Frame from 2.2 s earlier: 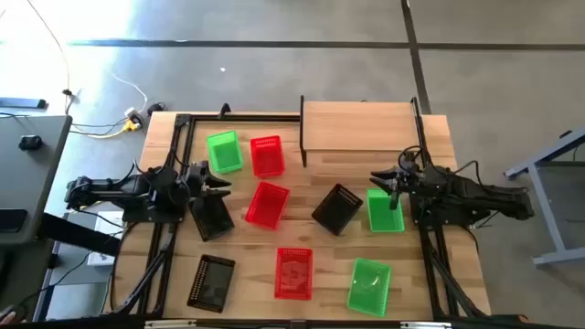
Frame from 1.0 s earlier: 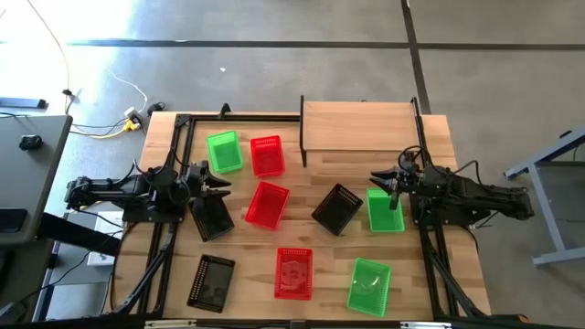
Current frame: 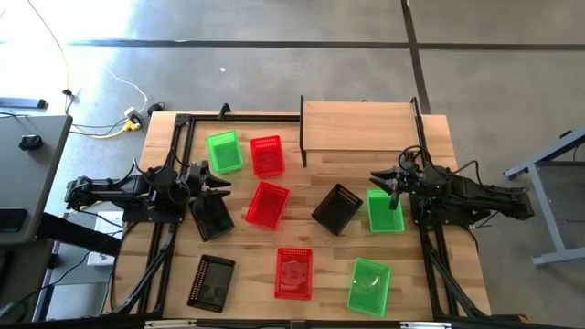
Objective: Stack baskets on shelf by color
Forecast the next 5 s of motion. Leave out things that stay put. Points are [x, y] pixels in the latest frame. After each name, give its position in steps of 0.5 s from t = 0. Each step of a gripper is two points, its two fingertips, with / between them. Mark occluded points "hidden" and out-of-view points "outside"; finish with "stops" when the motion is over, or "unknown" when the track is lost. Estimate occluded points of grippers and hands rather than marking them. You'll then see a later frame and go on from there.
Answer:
robot's right gripper: [368, 178]/[369, 174] [368, 178]/[369, 174] [368, 178]/[369, 174] [372, 166]/[373, 163] [380, 154]/[380, 153] [378, 151]/[377, 149] [352, 168]/[353, 166] [332, 201]/[333, 198] [326, 221]/[328, 215] [323, 227]/[326, 221] [321, 231]/[324, 225]

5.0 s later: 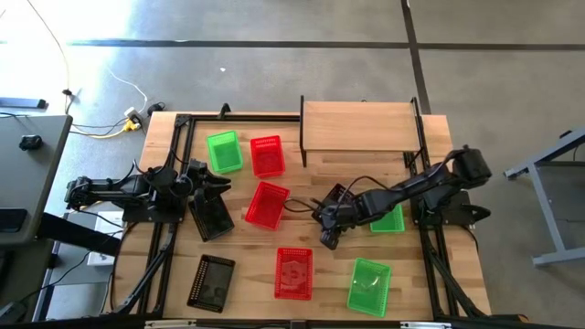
black plastic basket: [336, 209] [334, 207] [329, 217] [327, 218] [332, 200] [353, 164] [383, 133] [400, 125] [401, 130] [398, 129] [399, 123]
robot's right gripper: [320, 231]/[324, 225] [325, 231]/[325, 230] [323, 240]/[323, 240] [326, 238]/[326, 238] [333, 223]/[333, 223] [355, 185]/[355, 185] [387, 157]/[387, 156] [402, 147]/[402, 147] [400, 157]/[400, 157] [399, 151]/[399, 151] [397, 146]/[397, 146]

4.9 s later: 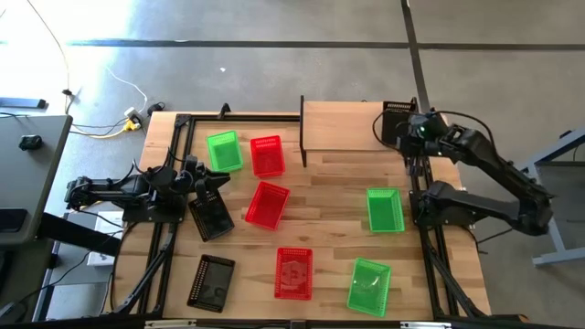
robot's left gripper: [230, 175]/[231, 179] [230, 175]/[231, 179] [230, 175]/[231, 179] [230, 174]/[231, 177] [230, 174]/[231, 177] [230, 174]/[231, 178] [229, 174]/[228, 178] [234, 175]/[235, 179] [247, 180]/[252, 183] [250, 191]/[256, 193] [249, 196]/[255, 199]
robot's right gripper: [399, 146]/[399, 146] [398, 145]/[398, 145] [398, 146]/[398, 144] [400, 146]/[401, 140] [401, 139]/[403, 132] [392, 144]/[395, 139] [379, 144]/[381, 141] [372, 141]/[374, 137] [372, 145]/[374, 140] [374, 150]/[375, 144] [374, 151]/[376, 145]

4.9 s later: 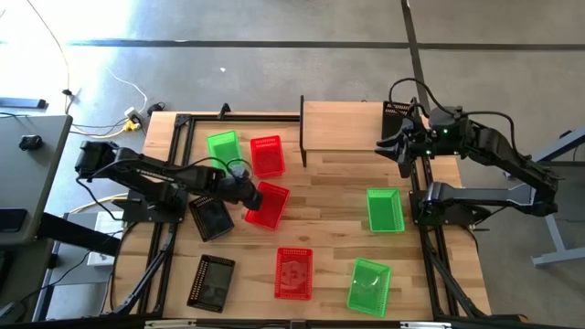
red plastic basket: [267, 205] [265, 205] [271, 207] [286, 195] [296, 161] [297, 112] [300, 87] [314, 104] [319, 115] stops
robot's left gripper: [249, 195]/[255, 198] [251, 199]/[255, 200] [259, 200]/[259, 200] [275, 193]/[275, 193] [286, 156]/[286, 156] [280, 106]/[280, 106] [284, 85]/[284, 85] [300, 103]/[300, 103] [304, 114]/[304, 114] stops
robot's right gripper: [374, 151]/[376, 145] [374, 151]/[376, 145] [374, 151]/[376, 145] [375, 152]/[376, 146] [377, 147]/[380, 141] [379, 140]/[383, 135] stops

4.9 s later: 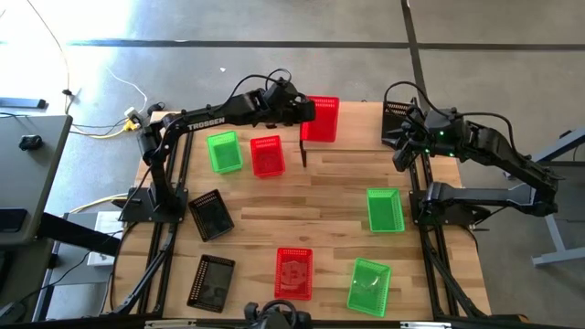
robot's left gripper: [304, 117]/[305, 117] [305, 119]/[306, 119] [307, 116]/[309, 116] [306, 117]/[310, 116] [304, 112]/[307, 111] [304, 110]/[307, 112] [297, 124]/[299, 127] [294, 131]/[295, 134] [294, 133]/[295, 136] [289, 130]/[291, 133] [286, 127]/[287, 130]
robot's right gripper: [382, 140]/[385, 134] [382, 141]/[386, 136] [383, 142]/[387, 137] [383, 143]/[387, 137] [384, 146]/[387, 141] [390, 173]/[392, 168] [401, 191]/[402, 186] [398, 210]/[399, 205] [388, 220]/[389, 213] [383, 232]/[383, 225] [376, 239]/[376, 232]

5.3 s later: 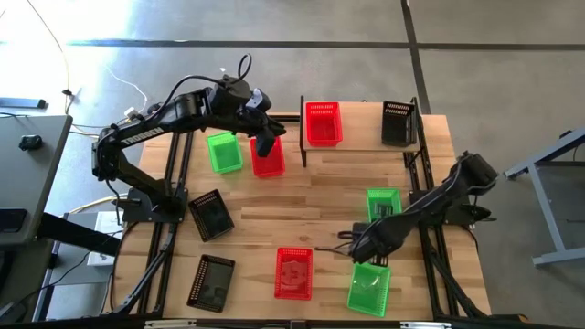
green plastic basket: [385, 210] [385, 212] [390, 219] [367, 220] [357, 196] [349, 164] [352, 123] [365, 103] [365, 113] [368, 124] [365, 126]
robot's left gripper: [284, 128]/[286, 132] [284, 128]/[286, 132] [284, 128]/[286, 131] [280, 125]/[282, 129] [272, 124]/[274, 128] [266, 123]/[269, 126] stops
robot's right gripper: [376, 238]/[377, 231] [379, 237]/[380, 232] [380, 239]/[380, 239] [357, 239]/[357, 239] [346, 226]/[346, 226] [344, 187]/[344, 187] [346, 148]/[346, 148] [357, 127]/[357, 127] [354, 134]/[354, 134] [359, 143]/[359, 143] [356, 146]/[356, 146]

